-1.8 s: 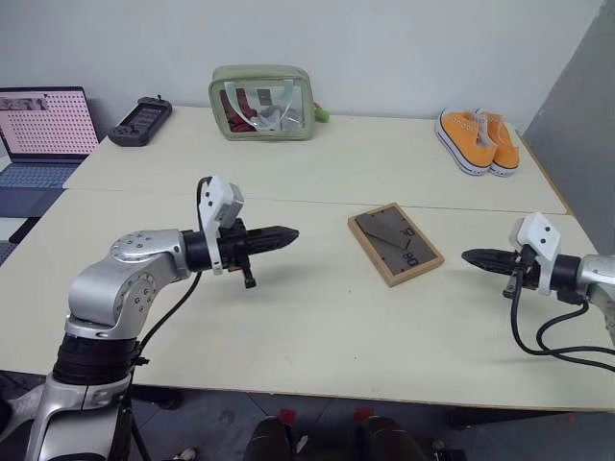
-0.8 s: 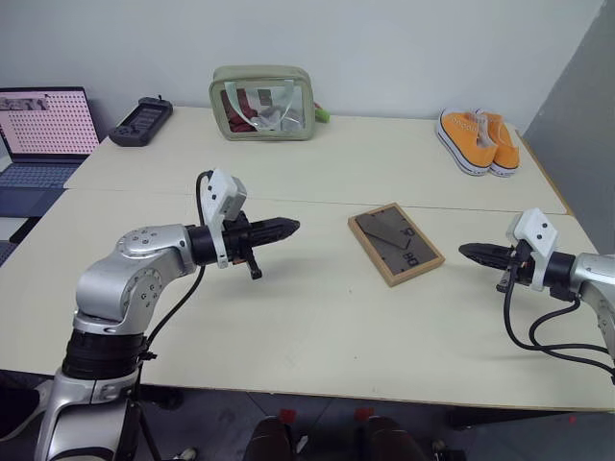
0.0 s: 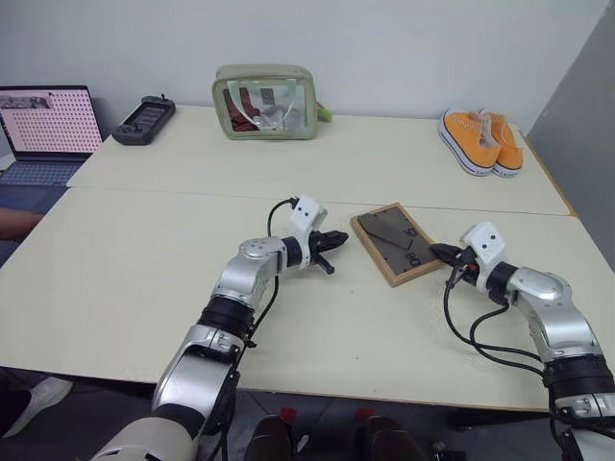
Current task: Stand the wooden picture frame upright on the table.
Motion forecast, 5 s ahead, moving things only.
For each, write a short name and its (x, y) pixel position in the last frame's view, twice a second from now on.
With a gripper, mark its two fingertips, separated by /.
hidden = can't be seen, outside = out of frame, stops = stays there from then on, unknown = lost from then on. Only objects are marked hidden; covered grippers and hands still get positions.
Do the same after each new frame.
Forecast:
wooden picture frame: (395, 244) (395, 244) (387, 246) (379, 249) (377, 249) (377, 249) (377, 249) (370, 248) (362, 245) (361, 243) (365, 238)
left gripper: (349, 236)/(347, 234) (352, 235)/(350, 233) (334, 234)/(332, 232) (317, 232)/(315, 230) (325, 255)/(321, 255) (329, 264)/(324, 265) (342, 267)/(329, 273) (352, 260)/(335, 271) (359, 258)/(342, 269) (364, 257)/(348, 267) (353, 250)/(344, 259)
right gripper: (430, 248)/(431, 246) (446, 254)/(449, 252) (428, 260)/(430, 258) (410, 266)/(412, 264) (412, 265)/(414, 263) (413, 268)/(415, 266) (411, 270)/(413, 268) (401, 268)/(403, 266) (390, 266)/(392, 264) stops

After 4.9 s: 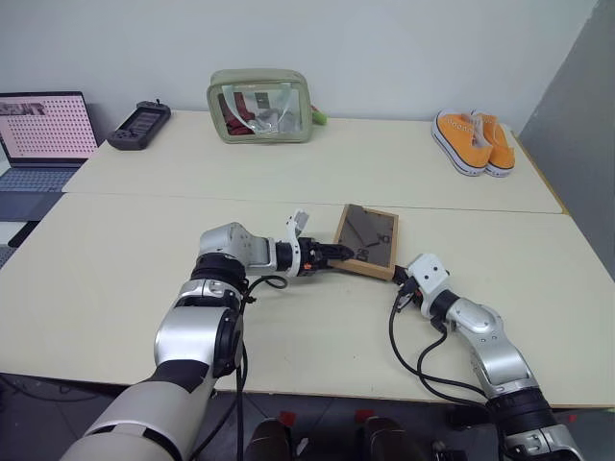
wooden picture frame: (364, 242) (368, 220) (362, 193) (352, 176) (356, 187) (357, 197) (357, 196) (357, 184) (356, 180) (354, 193) (351, 219)
left gripper: (354, 254)/(344, 263) (352, 237)/(344, 244) (339, 219)/(332, 221) (320, 212)/(314, 207) (321, 219)/(316, 213) (322, 217)/(316, 211) (323, 212)/(317, 206) (323, 203)/(317, 198) (324, 198)/(318, 194) (324, 206)/(317, 205) (322, 224)/(315, 226)
right gripper: (390, 269)/(393, 266) (393, 269)/(395, 267) (402, 236)/(411, 229) (394, 171)/(413, 157) (363, 154)/(382, 141) (367, 172)/(388, 159) (372, 186)/(393, 174) (367, 182)/(392, 171) (381, 196)/(403, 182) (402, 222)/(418, 203) (409, 235)/(418, 214)

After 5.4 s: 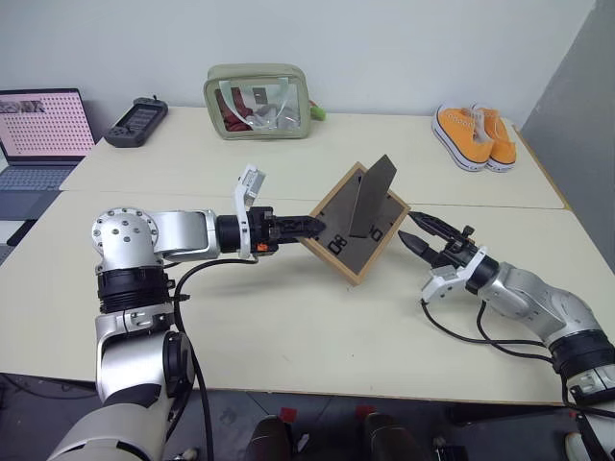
wooden picture frame: (355, 224) (359, 218) (363, 218) (367, 216) (369, 215) (369, 214) (362, 216) (338, 219) (332, 227) (326, 235) (322, 238)
left gripper: (326, 227)/(318, 230) (329, 221)/(321, 225) (333, 222)/(324, 226) (337, 220)/(329, 224) (338, 219)/(330, 223) (340, 216)/(330, 219) (337, 213)/(320, 211) (307, 221)/(279, 206) (281, 238)/(249, 221) (254, 255)/(220, 235) (245, 264)/(209, 243)
right gripper: (398, 231)/(408, 213) (401, 227)/(412, 209) (407, 216)/(415, 194) (402, 217)/(407, 194) (402, 213)/(406, 194) (403, 211)/(406, 192) (395, 214)/(399, 195) (368, 222)/(371, 204) (352, 245)/(357, 231) (336, 269)/(342, 258) (329, 280)/(336, 268)

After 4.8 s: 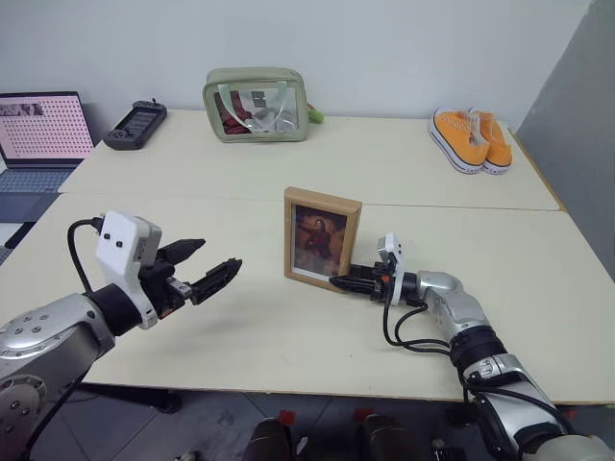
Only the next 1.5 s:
left gripper: (242, 261)/(206, 241) (248, 267)/(213, 245) (254, 273)/(221, 250) (258, 274)/(226, 250)
right gripper: (329, 279)/(335, 270) (329, 281)/(338, 266) (330, 283)/(340, 263) (334, 284)/(346, 260)

